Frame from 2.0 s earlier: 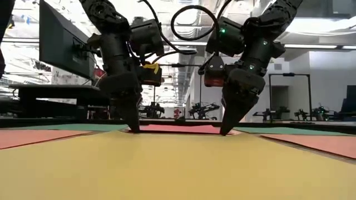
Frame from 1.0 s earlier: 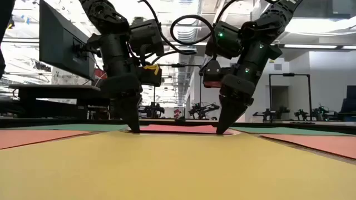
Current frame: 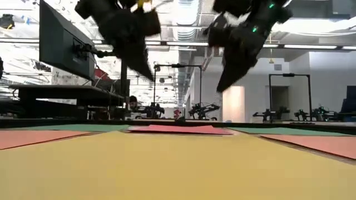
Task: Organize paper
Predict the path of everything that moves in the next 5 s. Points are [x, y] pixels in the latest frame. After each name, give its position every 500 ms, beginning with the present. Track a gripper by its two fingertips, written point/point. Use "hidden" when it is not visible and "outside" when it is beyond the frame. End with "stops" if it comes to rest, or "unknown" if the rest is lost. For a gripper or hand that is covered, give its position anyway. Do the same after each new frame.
left gripper: [153, 81]/[154, 79] [165, 109]/[166, 108] [164, 131]/[165, 129] [166, 131]/[167, 129] [168, 135]/[170, 133] [168, 137]/[170, 135] [164, 129]/[166, 127] [180, 99]/[182, 98] [192, 90]/[194, 88] [190, 92]/[192, 90] [189, 94]/[190, 92]
right gripper: [219, 93]/[217, 91] [252, 107]/[250, 105] [258, 111]/[256, 109] [256, 111]/[254, 109] [253, 109]/[251, 107] [251, 108]/[249, 106] [252, 109]/[250, 107] [255, 115]/[253, 112] [260, 134]/[256, 129] [258, 134]/[255, 128] [255, 133]/[254, 127]

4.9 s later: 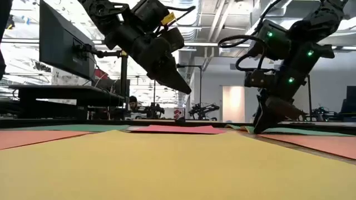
green paper sheet: [282, 130] [281, 128] [281, 125] [281, 124] [281, 123] [281, 125] [283, 131] stops
yellow paper sheet: [282, 132] [281, 129] [279, 127] [279, 126] [279, 125] [279, 123] hidden hidden hidden hidden hidden
left gripper: [189, 94]/[190, 92] [189, 94]/[190, 92] [189, 94]/[190, 92] [198, 90]/[200, 88] [205, 89]/[207, 87] [202, 95]/[207, 91] [201, 97]/[206, 93] [201, 97]/[206, 93] stops
right gripper: [255, 133]/[254, 128] [255, 129]/[253, 123] [259, 124]/[255, 118] [259, 123]/[255, 116] [260, 120]/[256, 114] [271, 119]/[265, 113] [290, 126]/[279, 120] [290, 133]/[282, 124] [286, 132]/[280, 124] [286, 132]/[279, 124] [285, 135]/[278, 128]

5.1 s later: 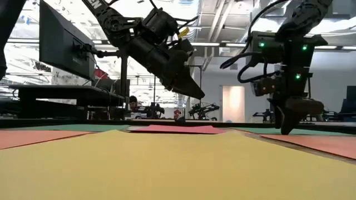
green paper sheet: [283, 131] [282, 127] [282, 123] [283, 118] [278, 113] [274, 109] [278, 109] [283, 107] [285, 103] [276, 92] [267, 80]
left gripper: [200, 99]/[204, 96] [200, 100]/[204, 96] [200, 100]/[204, 96] [200, 100]/[204, 97] [200, 101]/[204, 97] [200, 101]/[203, 97] [199, 101]/[203, 97] [199, 101]/[203, 98] [198, 100]/[202, 96] [197, 94]/[201, 90] [195, 87]/[199, 84]
right gripper: [284, 135]/[278, 128] [281, 130]/[276, 125] [278, 122]/[274, 118] [274, 115]/[272, 111] [269, 106]/[268, 103] [265, 98]/[264, 96] [266, 97]/[266, 95] [267, 95]/[267, 93] [266, 90]/[266, 88] [259, 73]/[259, 71] [253, 55]/[253, 53]

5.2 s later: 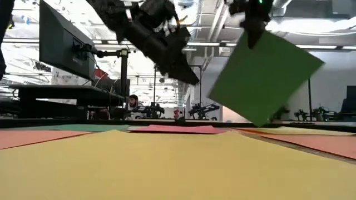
green paper sheet: [264, 76] [217, 47] [202, 54] [191, 53] [189, 51] [186, 53] [168, 68] [141, 95] [140, 121] [137, 127] [136, 128]
left gripper: [195, 85]/[199, 82] [144, 16]/[147, 11] [140, 14]/[140, 7] [153, 36]/[146, 31] [156, 43]/[150, 40] [154, 45]/[153, 43] [146, 42]/[146, 39] [130, 36]/[130, 34] [121, 69]/[122, 67] [121, 111]/[124, 109] [118, 126]/[121, 122]
right gripper: [250, 49]/[250, 47] [210, 12]/[211, 10] [197, 5]/[197, 3] [189, 4]/[190, 2] [186, 2]/[186, 1] [184, 1]/[185, 0] [186, 5]/[187, 2] [188, 18]/[188, 16] [194, 63]/[192, 61] [196, 80]/[194, 78] [195, 83]/[193, 80]

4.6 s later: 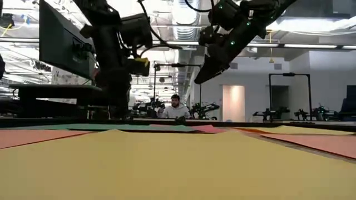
green paper sheet: [136, 128] [136, 128] [136, 128] [136, 128] [138, 126] [141, 124] [144, 123] [136, 118] [110, 108] [90, 103] [90, 105]
left gripper: [121, 119]/[125, 117] [117, 128]/[121, 123] [116, 131]/[121, 127] [117, 131]/[121, 127] [120, 129]/[122, 127] [126, 124]/[127, 122] [128, 121]/[129, 119] [113, 113]/[114, 111] [88, 93]/[90, 92] [76, 83]/[79, 81] [85, 87]/[87, 86]
right gripper: [197, 84]/[195, 82] [195, 83]/[192, 80] [194, 82]/[191, 79] [194, 82]/[191, 79] [194, 82]/[191, 79] [194, 82]/[191, 79] [194, 82]/[191, 79] [194, 82]/[191, 79] [193, 81]/[190, 77] [187, 81]/[184, 77] [171, 90]/[169, 87]

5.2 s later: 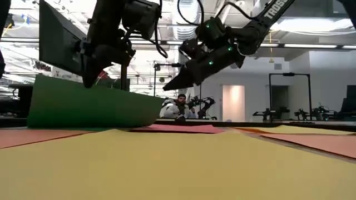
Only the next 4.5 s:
green paper sheet: [91, 105] [93, 107] [93, 108] [93, 127] stops
left gripper: [88, 88]/[89, 87] [97, 91]/[98, 89] [102, 92]/[102, 90] [105, 93]/[101, 89] [106, 95]/[104, 92] [99, 106]/[101, 104] [94, 117]/[97, 115] stops
right gripper: [165, 91]/[163, 88] [157, 105]/[155, 101] [148, 107]/[147, 103] [151, 110]/[150, 107] [162, 113]/[161, 111] [163, 111]/[162, 110] [160, 110]/[159, 109] [159, 109]/[157, 107] [158, 106]/[156, 104] [157, 102]/[155, 101]

